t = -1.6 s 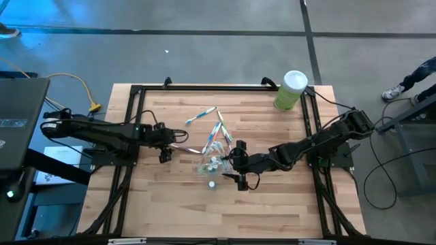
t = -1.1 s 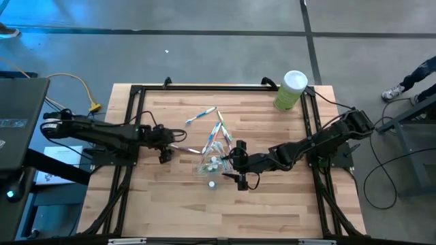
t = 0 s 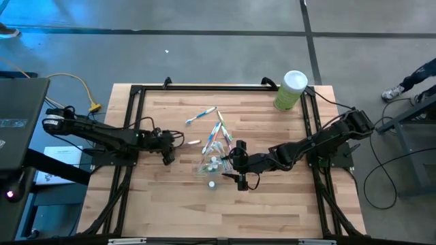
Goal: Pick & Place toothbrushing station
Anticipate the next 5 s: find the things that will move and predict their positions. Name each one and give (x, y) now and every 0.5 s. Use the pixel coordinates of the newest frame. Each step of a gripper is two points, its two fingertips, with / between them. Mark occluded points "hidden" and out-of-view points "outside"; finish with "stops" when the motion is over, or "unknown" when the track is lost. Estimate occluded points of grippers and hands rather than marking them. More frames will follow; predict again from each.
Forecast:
pink and white toothbrush: (185, 144) (185, 144) (186, 142) (190, 138) (194, 149) (214, 176) (232, 184) (234, 183) (232, 179) (231, 173) (231, 165)
robot's left gripper: (168, 148)/(169, 151) (169, 150)/(169, 150) (175, 147)/(175, 147) (179, 137)/(179, 138) (186, 148)/(186, 148) (205, 172)/(205, 172) (222, 169)/(222, 169) (224, 173)/(224, 173) (225, 171)/(225, 172) (225, 180)/(225, 180) (225, 185)/(225, 188)
robot's right gripper: (222, 173)/(222, 160) (222, 173)/(222, 160) (222, 173)/(222, 160) (222, 173)/(222, 160) (223, 173)/(224, 159) (230, 177)/(229, 167) (230, 185)/(230, 173) (229, 183)/(229, 171) (228, 183)/(228, 173) (231, 177)/(231, 176) (234, 165)/(234, 165)

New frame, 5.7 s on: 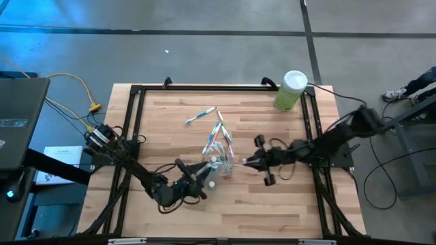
pink and white toothbrush: (236, 163) (225, 161) (221, 162) stops
robot's left gripper: (208, 162)/(211, 167) (205, 160)/(209, 165) (205, 156)/(209, 160) (206, 156)/(209, 160) (205, 156)/(209, 160) (203, 155)/(206, 159) (203, 152)/(206, 155) (200, 152)/(206, 160) (206, 143)/(211, 150) (186, 99)/(195, 106) (178, 91)/(187, 96)
robot's right gripper: (242, 163)/(242, 162) (226, 157)/(226, 156) (221, 163)/(221, 162) (221, 166)/(221, 165) (222, 168)/(221, 165) (226, 173)/(222, 165) (231, 172)/(227, 164) (230, 170)/(226, 162) (229, 169)/(226, 160) stops

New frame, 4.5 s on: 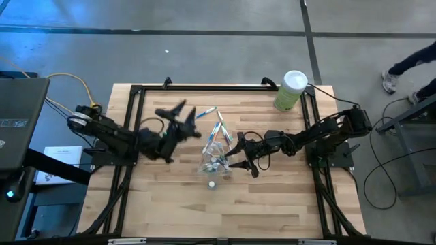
blue and white toothbrush: (201, 115) (201, 115) (201, 115) (201, 115) (201, 115) (201, 115) (201, 115) (201, 115) (197, 117) (191, 110) (194, 124)
robot's left gripper: (186, 99)/(195, 106) (178, 91)/(187, 96) (179, 84)/(187, 91) (191, 110)/(193, 116) (191, 109)/(195, 114) (191, 111)/(196, 118) (188, 115)/(194, 124) (185, 119)/(191, 125) (187, 123)/(187, 123) (187, 117)/(187, 117) (184, 126)/(184, 126)

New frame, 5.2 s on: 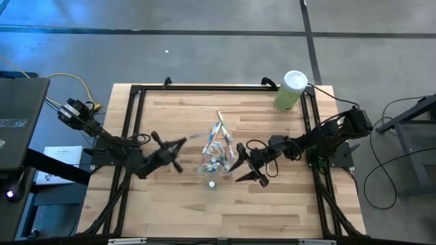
blue and white toothbrush: (198, 136) (196, 184) (219, 186) (237, 187) (237, 185) (234, 179) (234, 177) (235, 162) stops
robot's left gripper: (186, 138)/(186, 139) (190, 172)/(190, 172) (210, 183)/(210, 183) (231, 178)/(231, 178) (231, 176)/(231, 176) (231, 177)/(230, 177) (230, 184)/(229, 186) (217, 157)/(219, 159) (211, 151)/(213, 154) (212, 155)/(214, 158) (207, 159)/(212, 165)
robot's right gripper: (235, 180)/(229, 171) (236, 183)/(230, 175) (241, 188)/(234, 181) (236, 192)/(230, 184) (233, 190)/(230, 185) (230, 184)/(230, 183) (230, 181)/(229, 181) (235, 166)/(235, 165) stops

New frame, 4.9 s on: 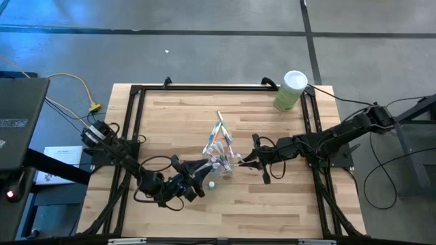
blue and white toothbrush: (238, 161) (236, 161) (233, 150) (229, 152) (223, 158) stops
robot's left gripper: (208, 160)/(212, 166) (204, 154)/(210, 160) (197, 135)/(203, 140) (185, 128)/(188, 133) (192, 136)/(193, 142) (192, 136)/(194, 146) (192, 138)/(194, 148) stops
robot's right gripper: (238, 165)/(238, 164) (235, 163)/(234, 162) (231, 153)/(231, 152) (227, 155)/(227, 155) (220, 157)/(220, 156) (219, 158)/(219, 158) (225, 155)/(225, 155) (226, 158)/(226, 157) (226, 162)/(227, 154) (230, 166)/(230, 155) (245, 150)/(248, 141)

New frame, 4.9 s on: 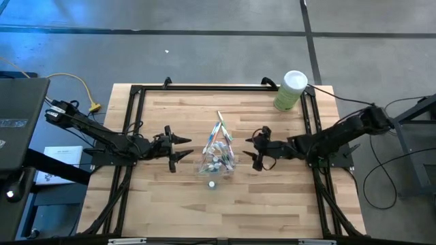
green and white toothbrush: (224, 126) (224, 126) (224, 126) (224, 125) (224, 124) (221, 125) (218, 127) (217, 128) (217, 129) (217, 133) (218, 141)
blue and white toothbrush: (211, 137) (211, 137) (211, 137) (211, 137) (211, 137) (205, 141) (201, 143) stops
robot's left gripper: (192, 140)/(193, 150) (192, 140)/(193, 150) (192, 140)/(193, 150) (192, 137)/(194, 146) (192, 137)/(194, 146) (192, 137)/(194, 146) (192, 138)/(194, 147) (192, 140)/(193, 149) (192, 140)/(193, 150) (199, 146)/(202, 157) (222, 155)/(226, 161)
robot's right gripper: (242, 152)/(245, 142) (238, 151)/(241, 142) (232, 145)/(236, 137) (230, 138)/(235, 130) (230, 135)/(234, 127) (232, 132)/(232, 131) (231, 133)/(231, 133) (231, 133)/(231, 132) (232, 136)/(232, 136) (235, 141)/(235, 141) (237, 149)/(237, 148)

